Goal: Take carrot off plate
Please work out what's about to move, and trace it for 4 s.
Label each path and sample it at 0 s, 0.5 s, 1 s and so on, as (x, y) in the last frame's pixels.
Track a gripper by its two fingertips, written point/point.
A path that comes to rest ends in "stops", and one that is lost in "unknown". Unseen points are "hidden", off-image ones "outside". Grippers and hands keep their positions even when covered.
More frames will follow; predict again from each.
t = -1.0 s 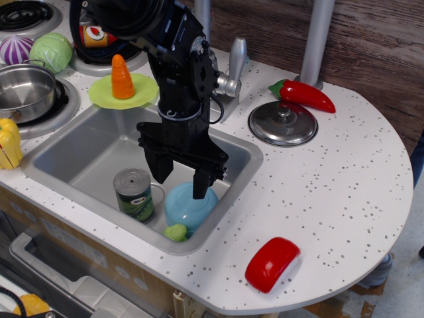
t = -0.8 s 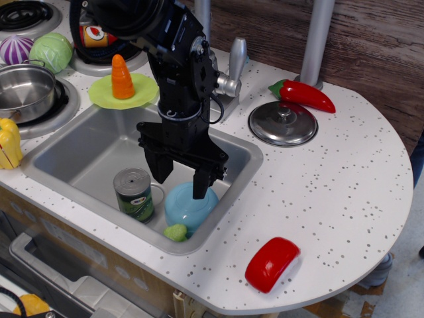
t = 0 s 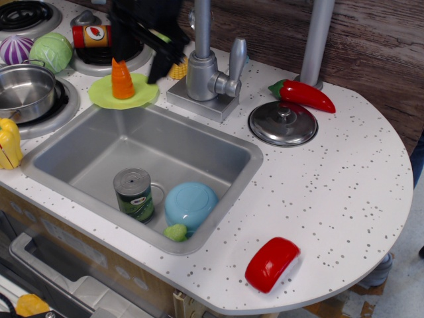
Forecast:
orange toy carrot: (122, 79) (122, 79) (122, 79) (120, 78) (119, 80) (116, 76) (120, 115) (130, 152) (128, 164)
black robot gripper: (119, 61)/(152, 83) (99, 48)/(128, 68) (98, 51)/(124, 68) (101, 65)/(124, 81) (105, 71)/(123, 84) (104, 69)/(122, 81) (106, 108)/(127, 119) (116, 146)/(136, 156) (111, 154)/(137, 167)

